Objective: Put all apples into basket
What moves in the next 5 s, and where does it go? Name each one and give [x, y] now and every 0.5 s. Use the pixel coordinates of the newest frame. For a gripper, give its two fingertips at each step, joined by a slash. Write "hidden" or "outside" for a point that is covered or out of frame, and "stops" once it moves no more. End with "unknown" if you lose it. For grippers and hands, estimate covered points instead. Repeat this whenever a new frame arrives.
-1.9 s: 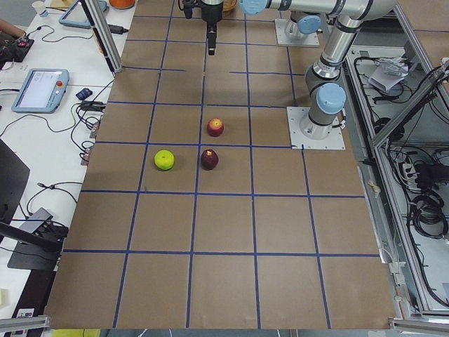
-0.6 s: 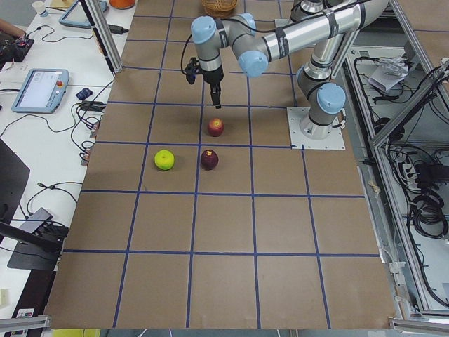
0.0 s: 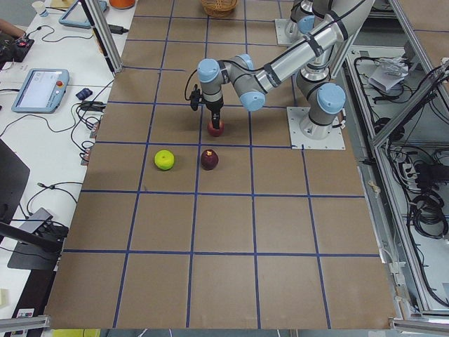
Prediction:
red-yellow apple: [215, 127] [215, 127] [215, 120] [212, 97] [209, 73] [206, 67] [204, 68] hidden hidden hidden [202, 63]
robot's left gripper: [218, 128]/[218, 113] [215, 133]/[216, 117] [213, 132]/[214, 120] [207, 100]/[206, 89] [211, 72]/[208, 62] [207, 74]/[204, 64] [200, 73]/[197, 60] [191, 93]/[191, 79] [193, 141]/[195, 125] [201, 158]/[202, 141] [205, 162]/[205, 146]
robot's right gripper: outside outside outside outside outside outside outside [203, 19]/[204, 10] [199, 56]/[202, 46] [201, 70]/[203, 59] [202, 75]/[204, 65]

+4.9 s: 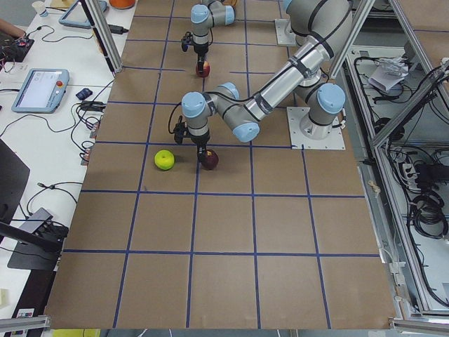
red-yellow apple: [203, 69] [200, 47] [197, 26] [194, 8] hidden hidden hidden hidden hidden hidden hidden
dark red apple: [209, 159] [208, 155] [206, 151] [205, 142] [202, 105] [200, 68] stops
robot's left gripper: [204, 161]/[204, 144] [209, 168]/[209, 151] [212, 170]/[211, 153] [205, 151]/[204, 136] [197, 97]/[196, 84] [202, 72]/[200, 61] [202, 72]/[200, 61] [194, 69]/[194, 56] [180, 82]/[183, 67] [170, 129]/[175, 113] [166, 161]/[170, 144]
robot's right gripper: [202, 75]/[204, 64] [201, 73]/[202, 64] [193, 42]/[195, 34] [195, 12]/[196, 4] outside outside outside outside [203, 3]/outside [195, 35]/[198, 26] [193, 59]/[197, 50]

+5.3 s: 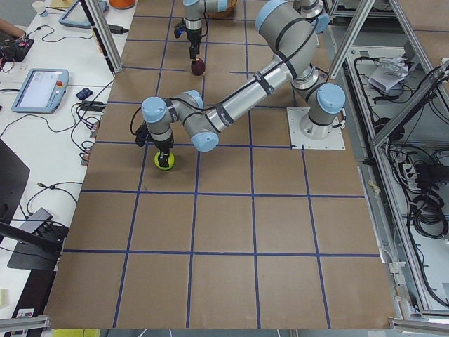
dark red apple: [198, 67] [196, 62] [194, 57] hidden hidden hidden hidden hidden hidden hidden hidden
green apple: [164, 159] [164, 160] [164, 161] [166, 131] [168, 100] [179, 85] [190, 69] [195, 66] stops
robot's left gripper: [167, 166]/[171, 148] [166, 168]/[170, 151] [166, 171]/[170, 154] [162, 163]/[167, 148] [171, 111]/[173, 98] [188, 77]/[187, 65] [195, 72]/[193, 61] [200, 76]/[198, 65] [193, 70]/[193, 57] [192, 68]/[192, 53] [208, 56]/[206, 42]
robot's right gripper: [195, 65]/[198, 56] [198, 72]/[200, 63] [194, 63]/[197, 55] [193, 26]/[195, 19] outside outside outside outside outside [209, 9]/[208, 1] [200, 36]/[202, 27]

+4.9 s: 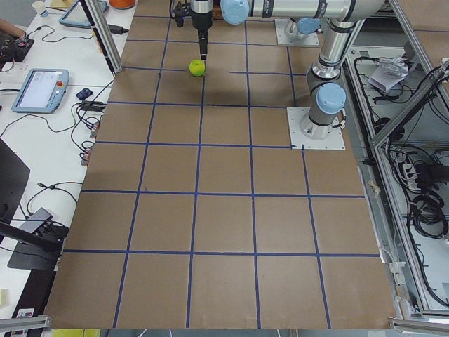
green apple: [197, 68] [197, 68] [197, 68] [196, 64] [195, 57] hidden hidden hidden [219, 1] stops
robot's right gripper: [203, 28]/[205, 19] [193, 56]/[197, 46] [195, 70]/[199, 60] [197, 74]/[200, 64] [195, 70]/[198, 61] [194, 35]/[195, 25] [207, 2]/outside outside [222, 8]/[220, 0] [220, 2]/outside outside

